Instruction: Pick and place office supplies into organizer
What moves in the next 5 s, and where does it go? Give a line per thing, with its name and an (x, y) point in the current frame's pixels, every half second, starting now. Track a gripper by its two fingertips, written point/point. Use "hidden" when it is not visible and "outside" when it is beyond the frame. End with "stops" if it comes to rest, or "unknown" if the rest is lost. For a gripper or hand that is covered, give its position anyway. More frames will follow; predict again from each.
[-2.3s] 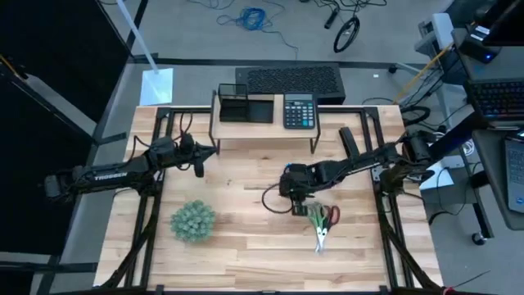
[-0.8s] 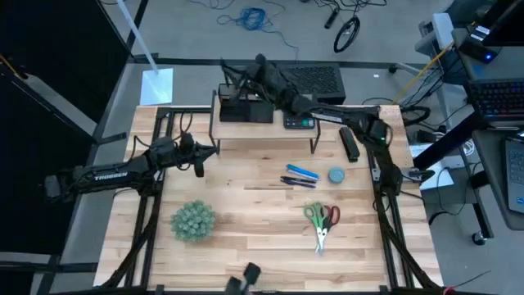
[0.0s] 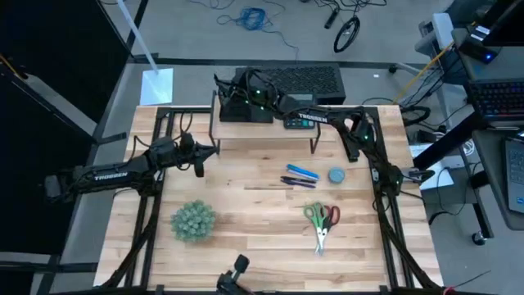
dark blue pen: (298, 184) (298, 184) (298, 184) (298, 184) (298, 184) (298, 184) (298, 184) (298, 184) (298, 184) (288, 186) (279, 188)
right gripper: (216, 82)/(217, 79) (216, 85)/(218, 79) (216, 88)/(218, 79) (218, 88)/(221, 77) (242, 101)/(244, 92) (276, 142)/(279, 134) (290, 184)/(292, 176) (293, 186)/(295, 179) (296, 185)/(296, 182) (288, 187)/(289, 184) (281, 190)/(282, 187)

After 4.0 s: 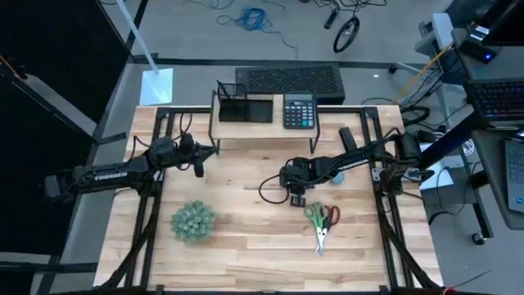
dark blue pen: (298, 184) (288, 186) (279, 188) (269, 190) (266, 190) (262, 188) (254, 177) (246, 161) (236, 120) (226, 79) (216, 72)
right gripper: (296, 185)/(296, 182) (288, 187)/(289, 184) (281, 190)/(282, 187) (274, 192)/(275, 189) (271, 192)/(272, 189) (267, 190)/(267, 187) (256, 179)/(257, 177) (246, 162)/(247, 160) (235, 121)/(236, 119) (225, 80)/(226, 78) (215, 74)/(215, 71)

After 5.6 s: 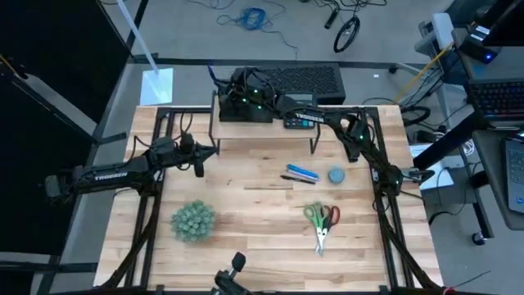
dark blue pen: (216, 81) (221, 89) (226, 95) stops
right gripper: (215, 82)/(215, 79) (214, 86)/(216, 79) (221, 90)/(224, 82) (233, 93)/(235, 85) (270, 142)/(273, 135) (286, 177)/(287, 170) (288, 180)/(290, 172) stops

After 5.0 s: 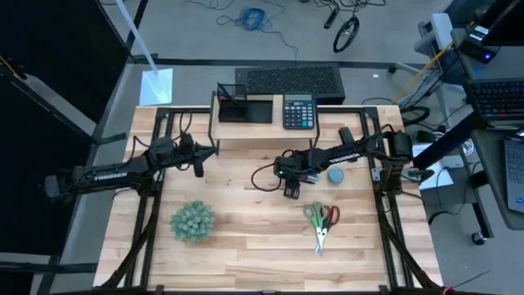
black pen: (298, 179) (297, 183) (280, 172) (262, 161) (246, 146) (238, 117) (230, 87) (221, 77) (223, 88) (224, 91) (226, 93)
right gripper: (291, 179)/(292, 176) (290, 182)/(291, 179) (273, 171)/(273, 168) (255, 159)/(256, 156) (240, 144)/(241, 141) (233, 113)/(234, 111) (226, 82)/(227, 80) (217, 73)/(218, 70) (219, 83)/(219, 80) (219, 86)/(219, 84) (217, 88)/(220, 84)

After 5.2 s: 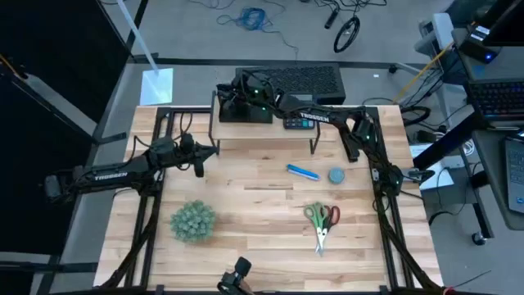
right gripper: (217, 89)/(220, 84) (219, 86)/(221, 79) (248, 114)/(250, 107) (273, 154)/(276, 147) (286, 177)/(288, 170) (293, 179)/(295, 172) (300, 178)/(302, 171) (304, 177)/(306, 170) (305, 178)/(308, 171) (305, 179)/(307, 175) (298, 180)/(300, 176)

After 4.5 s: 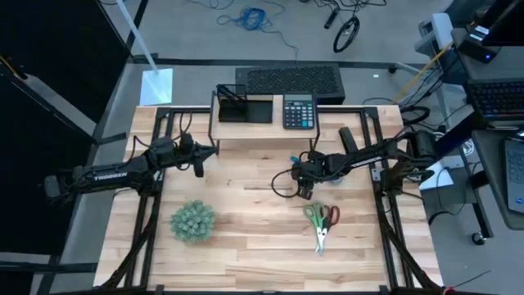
lavender highlighter: hidden hidden hidden (285, 179) (270, 167) (255, 155) (255, 156) (255, 157) (254, 162) (250, 172) (248, 178)
left gripper: (217, 149)/(217, 151) (218, 151)/(218, 152) (218, 152)/(218, 154) (220, 153)/(220, 156) (227, 155)/(226, 163) (234, 156)/(232, 170) (246, 159)/(244, 170) (257, 162)/(256, 170) (263, 168)/(262, 174) (255, 180)/(254, 183) (246, 189)/(244, 192)
right gripper: (305, 179)/(307, 175) (298, 180)/(300, 176) (291, 181)/(292, 177) (282, 180)/(284, 176) (268, 169)/(269, 166) (254, 157)/(254, 155) (254, 159)/(254, 156) (253, 160)/(253, 158) (253, 163)/(255, 158) (256, 171)/(259, 162) (259, 183)/(259, 173)

